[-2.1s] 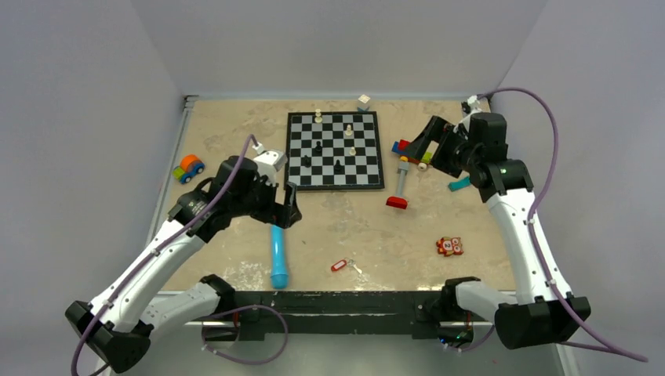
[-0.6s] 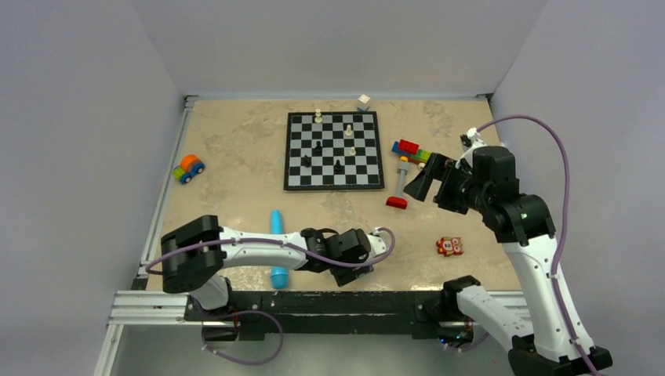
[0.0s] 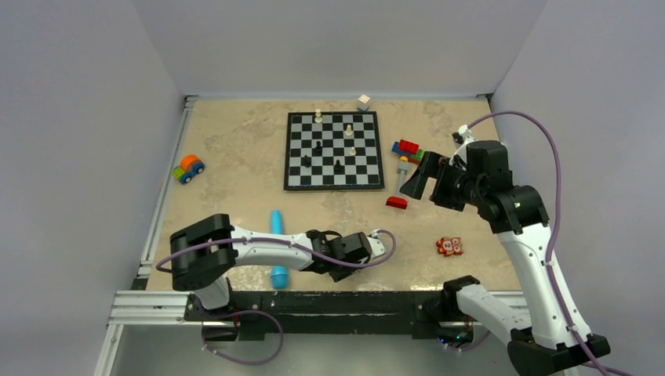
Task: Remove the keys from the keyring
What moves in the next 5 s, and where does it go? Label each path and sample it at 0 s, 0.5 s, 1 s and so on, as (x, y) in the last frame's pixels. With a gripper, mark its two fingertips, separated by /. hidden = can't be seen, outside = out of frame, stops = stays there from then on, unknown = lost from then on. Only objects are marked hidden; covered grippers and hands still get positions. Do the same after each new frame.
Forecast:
keyring with key and red tag: hidden hidden hidden hidden (343, 225) (352, 213) (370, 196) (380, 183) (380, 179) (378, 179) (372, 182)
robot's left gripper: (338, 261)/(343, 271) (335, 265)/(336, 267) (338, 257)/(338, 257) (340, 240)/(340, 240) (331, 225)/(331, 225) (344, 208)/(344, 208) (365, 192)/(365, 192) (371, 176)/(371, 176) (374, 173)/(374, 173) (371, 169)/(374, 177) (318, 152)/(338, 187)
robot's right gripper: (403, 189)/(431, 197) (402, 189)/(431, 196) (401, 186)/(429, 194) (387, 180)/(409, 184) (383, 177)/(385, 169) (390, 188)/(384, 174) (393, 191)/(385, 175) (389, 187)/(382, 174) (383, 182)/(381, 179) (381, 181)/(381, 181) (377, 179)/(377, 179)

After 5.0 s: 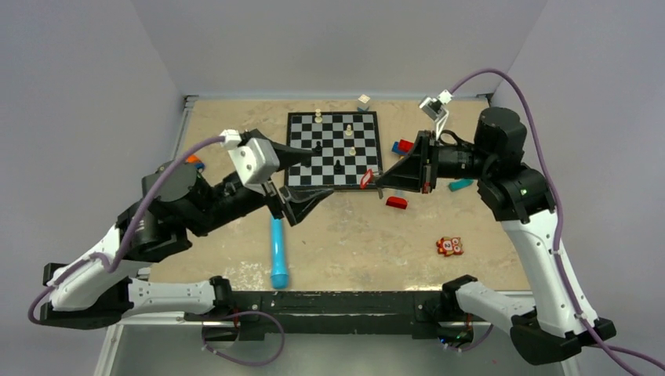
keyring with key and red tag: (372, 182) (372, 210) (369, 221) (367, 222) (367, 222) (366, 222) (366, 222) (366, 222) (366, 222) (364, 221) (359, 218)
robot's left gripper: (316, 152)/(335, 186) (342, 178)/(353, 196) (353, 205)/(355, 217) (362, 201)/(365, 211) (368, 206)/(371, 212) (371, 207)/(373, 212) (369, 209)/(371, 213) (369, 208)/(371, 212) (371, 211)/(371, 211) (370, 210)/(370, 210) (363, 207)/(364, 207)
robot's right gripper: (377, 180)/(377, 180) (376, 212)/(376, 212) (374, 220)/(374, 220) (372, 223)/(372, 223) (370, 223)/(370, 223) (370, 222)/(370, 222) (370, 223)/(370, 223) (370, 222)/(370, 222) (370, 222)/(370, 222) (368, 221)/(370, 216) (365, 214)/(369, 197)

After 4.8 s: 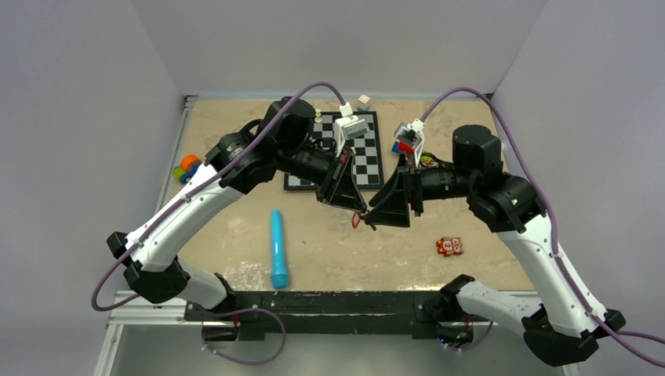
keyring with key and red tag: (362, 219) (354, 217) (339, 212) (338, 197) (343, 187) (346, 183) (349, 181) (350, 179) (350, 178) (351, 169) (349, 163)
robot's left gripper: (366, 208)/(366, 208) (357, 206)/(357, 206) (342, 202)/(342, 202) (339, 185)/(339, 185) (343, 176)/(343, 176) (346, 170)/(346, 170) (349, 167)/(349, 167) (351, 164)/(351, 164) (351, 162)/(351, 162) (350, 153)/(350, 153) (347, 146)/(347, 146)
robot's right gripper: (366, 218)/(370, 203) (365, 199)/(370, 180) (354, 171)/(362, 159) (350, 162)/(355, 152) (357, 174)/(357, 161) (354, 173)/(354, 164) (351, 171)/(350, 167) (352, 171)/(352, 171) (352, 170)/(352, 170) (353, 160)/(353, 160) (352, 151)/(352, 151)

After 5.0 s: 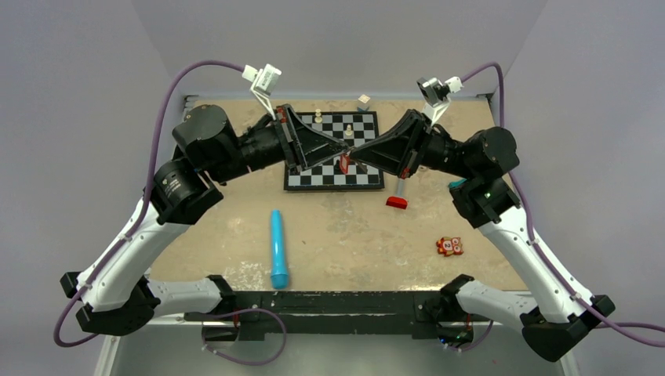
keyring with key and red tag: (349, 162) (351, 161) (352, 163) (357, 175) (357, 176) (353, 177) (349, 177) (348, 174) (350, 172) stops
robot's left gripper: (348, 146)/(348, 146) (351, 144)/(351, 144) (354, 147)/(354, 147) (361, 158)/(361, 158) (361, 159)/(361, 159) (357, 160)/(357, 160) (352, 160)/(352, 160) (351, 156)/(351, 156) (353, 154)/(353, 154) stops

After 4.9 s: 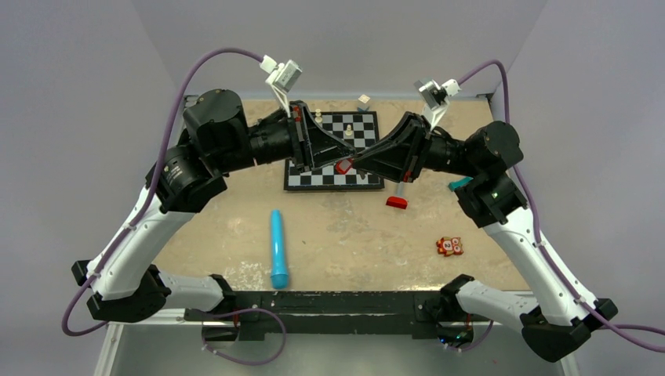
keyring with key and red tag: (349, 167) (349, 167) (348, 172) (346, 174) (353, 175) (357, 184) (359, 196) (361, 209) (362, 207) (362, 201) (362, 197)
robot's left gripper: (355, 150)/(355, 150) (354, 150)/(355, 150) (352, 152)/(352, 152) (352, 154)/(352, 154) (347, 156)/(350, 158) (313, 167)/(326, 181) (327, 191)/(337, 204) (321, 193)/(330, 206) (323, 184)/(327, 196) (347, 175)/(351, 184) (355, 177)/(358, 182)
robot's right gripper: (353, 162)/(353, 158) (353, 161)/(353, 159) (353, 161)/(353, 158) (353, 160)/(353, 158) (353, 160)/(353, 160) (354, 171)/(354, 171) (380, 212)/(380, 212) (365, 206)/(365, 206) (361, 190)/(361, 190) stops

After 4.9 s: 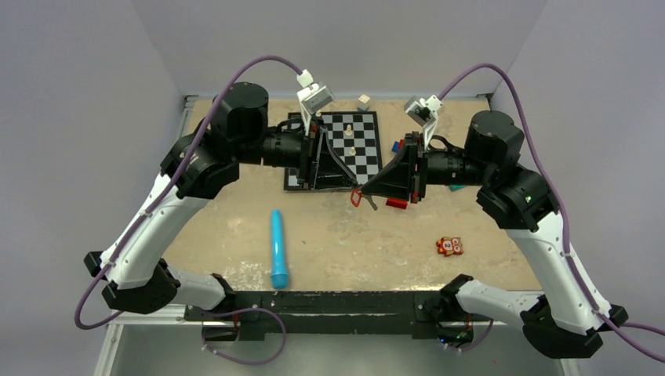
keyring with key and red tag: (363, 197) (361, 195) (361, 197) (366, 196) (372, 180) (369, 175) (367, 176) (359, 188) (357, 196) stops
robot's left gripper: (354, 176)/(357, 182) (361, 181)/(361, 181) (361, 182)/(361, 182) (367, 184)/(367, 184) (382, 162)/(382, 162) (374, 154)/(374, 154) (362, 153)/(371, 164) (336, 169)/(343, 182) (349, 178)/(353, 185) (355, 182)/(356, 186) (357, 184)/(357, 184)
robot's right gripper: (363, 187)/(363, 187) (361, 186)/(361, 186) (361, 186)/(361, 186) (366, 187)/(366, 187) (376, 168)/(376, 168) (372, 160)/(372, 160) (374, 163)/(374, 163) (362, 178)/(362, 178) (359, 185)/(359, 185) stops

